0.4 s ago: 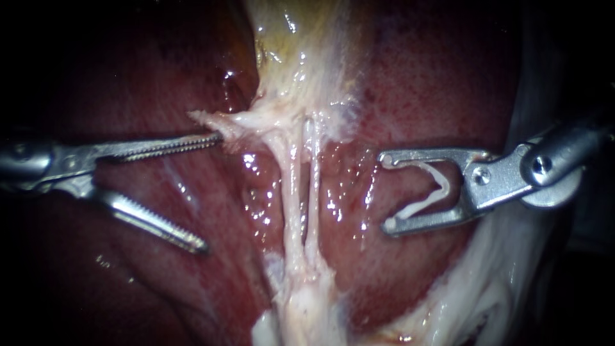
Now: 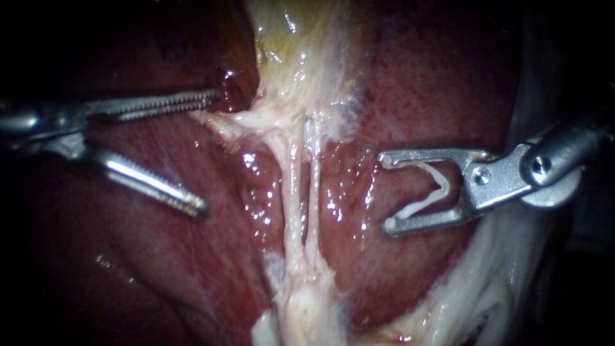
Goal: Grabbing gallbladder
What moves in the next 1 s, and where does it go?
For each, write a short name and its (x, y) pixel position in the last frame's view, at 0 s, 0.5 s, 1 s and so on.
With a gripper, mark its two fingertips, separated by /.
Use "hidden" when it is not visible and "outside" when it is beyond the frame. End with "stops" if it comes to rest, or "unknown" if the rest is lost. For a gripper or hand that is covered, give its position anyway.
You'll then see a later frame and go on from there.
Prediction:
left gripper: (219, 96)/(207, 210) (244, 73)/(234, 155) (241, 123)/(252, 143)

